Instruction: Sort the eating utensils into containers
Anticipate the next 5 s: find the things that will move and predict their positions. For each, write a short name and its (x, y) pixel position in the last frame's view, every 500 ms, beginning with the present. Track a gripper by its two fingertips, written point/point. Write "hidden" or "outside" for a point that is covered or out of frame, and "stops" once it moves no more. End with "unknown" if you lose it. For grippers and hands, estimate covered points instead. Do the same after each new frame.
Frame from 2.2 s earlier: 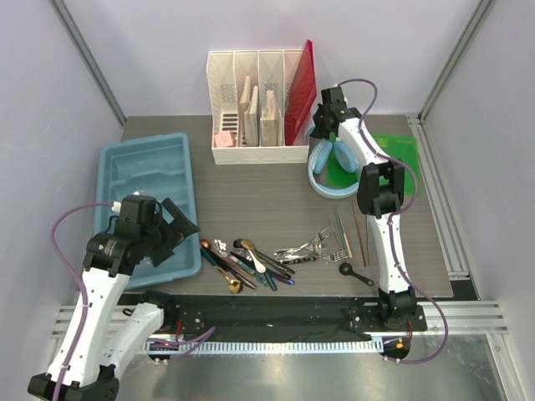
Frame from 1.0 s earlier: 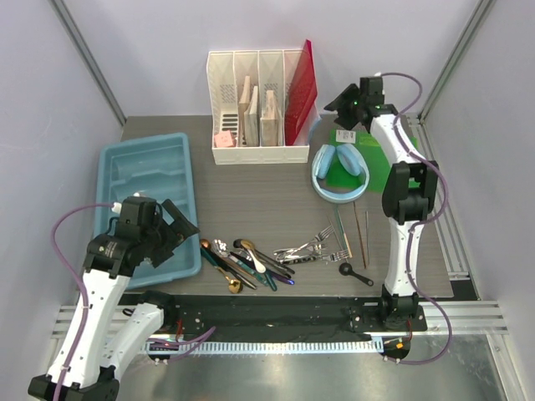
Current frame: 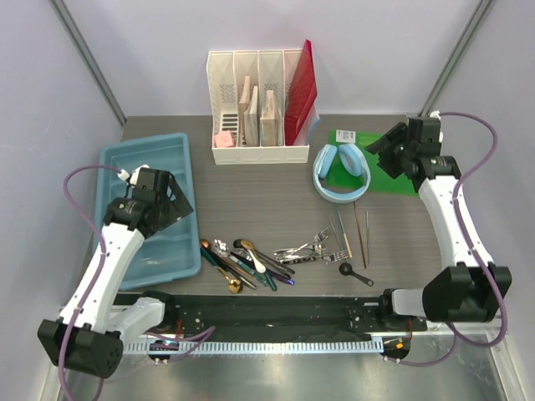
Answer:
blue cutlery tray: (146, 212) (146, 212) (146, 212) (146, 214) (143, 218) (146, 206) (161, 198) (176, 191) (187, 186) (197, 187) (212, 192)
robot's left gripper: (158, 227)/(186, 211) (168, 210)/(196, 197) (177, 208)/(203, 198) (188, 216)/(203, 211) (189, 221)/(195, 220) (187, 219)/(193, 218) (191, 224)/(197, 224) (204, 219)/(209, 221) (213, 221)/(218, 224) (217, 226)/(222, 230) (218, 228)/(222, 232)
robot's right gripper: (368, 148)/(379, 163) (365, 168)/(376, 182) (362, 168)/(373, 183) (360, 170)/(371, 185) (357, 174)/(368, 188) (352, 177)/(363, 190) (342, 178)/(353, 191) stops

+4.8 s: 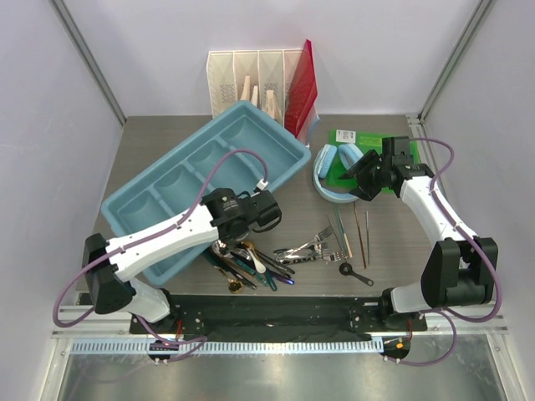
blue cutlery tray: (203, 190) (221, 194) (233, 210) (242, 209) (239, 203) (237, 198) (233, 195) stops
robot's left gripper: (218, 228)/(222, 232) (223, 232)/(226, 237) (228, 246)/(230, 251) (236, 246)/(237, 252) (224, 228)/(228, 243) (212, 217)/(222, 238) (205, 216)/(215, 237) (207, 213)/(220, 232) (192, 191)/(222, 204) (196, 231)/(225, 233) (199, 267)/(225, 264)
robot's right gripper: (340, 178)/(350, 191) (340, 175)/(350, 188) (340, 174)/(350, 188) (339, 174)/(349, 188) (334, 179)/(344, 193) (332, 178)/(341, 192) (326, 171)/(335, 186) (325, 171)/(334, 185) (324, 160)/(334, 174) (304, 192)/(322, 200) (306, 190)/(323, 198)

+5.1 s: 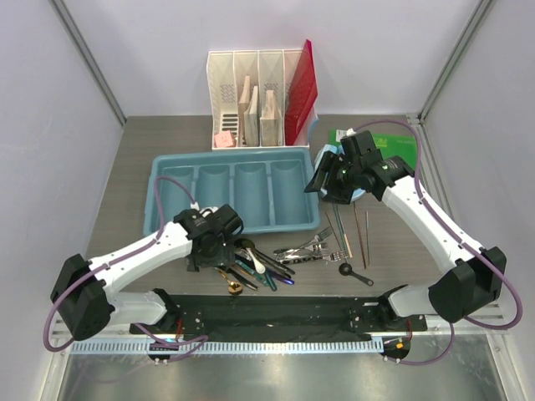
gold spoon with green handle: (222, 272) (222, 272) (222, 272) (222, 272) (223, 274) (220, 277) (210, 275) (227, 238) (251, 205) (250, 196) (253, 201)
robot's left gripper: (201, 269)/(226, 265) (206, 273)/(230, 268) (203, 280)/(225, 276) (205, 277)/(226, 273) (222, 275)/(224, 275) (222, 276)/(222, 276) (212, 274)/(212, 274) (227, 236)/(228, 236) (247, 195)/(247, 195) (250, 195)/(250, 195) (239, 201)/(253, 202)
robot's right gripper: (306, 190)/(323, 198) (309, 199)/(326, 207) (309, 200)/(326, 208) (310, 199)/(327, 208) (311, 199)/(328, 207) (311, 199)/(328, 207) (307, 199)/(324, 208) (308, 198)/(324, 207) (328, 185)/(343, 197) stops

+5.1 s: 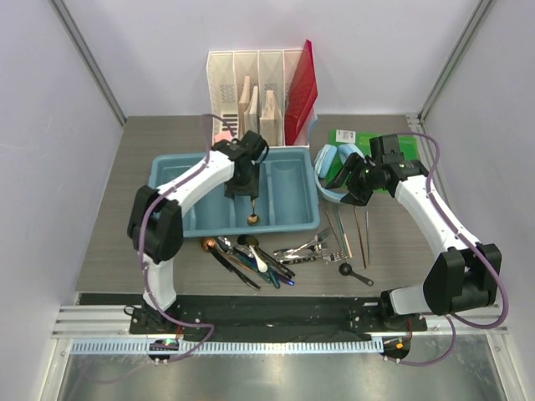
black table knife: (236, 270) (236, 270) (236, 270) (236, 270) (236, 270) (236, 270) (233, 274) (231, 276) (230, 276) (221, 280) (214, 276)
robot's left gripper: (236, 198)/(251, 199) (199, 247)/(219, 245) (207, 276)/(225, 271) (221, 272)/(239, 264) (224, 278)/(242, 269) (225, 277)/(241, 268) (228, 277)/(237, 272) (225, 278)/(239, 272) (232, 277)/(232, 277) (222, 280)/(223, 280) (208, 280)/(209, 280)
robot's right gripper: (327, 187)/(341, 199) (325, 185)/(339, 197) (317, 189)/(331, 201) (317, 194)/(331, 205) (317, 198)/(331, 209) (317, 200)/(331, 210) (316, 201)/(331, 211) (315, 200)/(330, 210) (315, 201)/(329, 211) (314, 199)/(328, 210) (313, 197)/(326, 208)

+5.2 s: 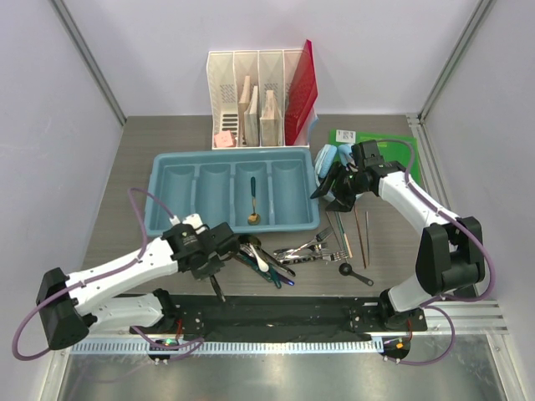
black table knife: (211, 274) (220, 231) (215, 209) (214, 198) (218, 200) hidden (218, 200) stops
robot's left gripper: (211, 272)/(211, 271) (219, 226)/(219, 226) (215, 186)/(215, 186) (214, 201)/(214, 201) (201, 196)/(216, 197) (203, 241)/(220, 238) (210, 261)/(226, 256) (215, 271)/(232, 264) (218, 265)/(235, 257) (218, 261)/(235, 253) (224, 258)/(240, 252)

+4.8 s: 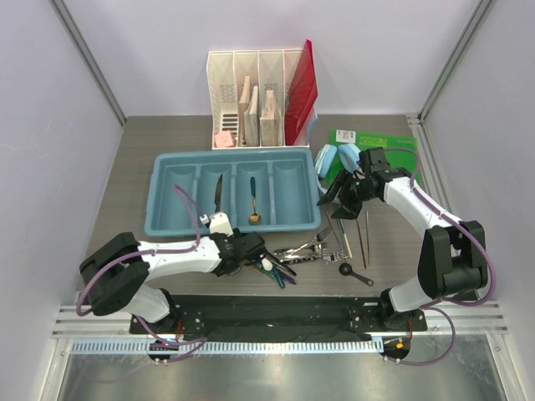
copper spoon: (233, 256) (230, 263) (221, 271) (209, 280) (213, 260) (224, 224) (236, 188) (260, 182) (282, 182) (286, 190) (283, 195)
robot's left gripper: (219, 260)/(237, 253) (221, 262)/(233, 257) (225, 263)/(225, 263) (205, 275)/(205, 275) (211, 245)/(211, 245) (218, 202)/(218, 202) (236, 178)/(236, 178) (258, 175)/(258, 175) (291, 182)/(291, 182) (288, 187)/(288, 187) (283, 195)/(283, 195)
robot's right gripper: (318, 204)/(332, 215) (318, 205)/(331, 216) (318, 204)/(331, 216) (317, 200)/(329, 213) (314, 197)/(326, 210) (313, 193)/(324, 206) (309, 192)/(321, 205) (314, 186)/(324, 199) (317, 188)/(327, 202) stops

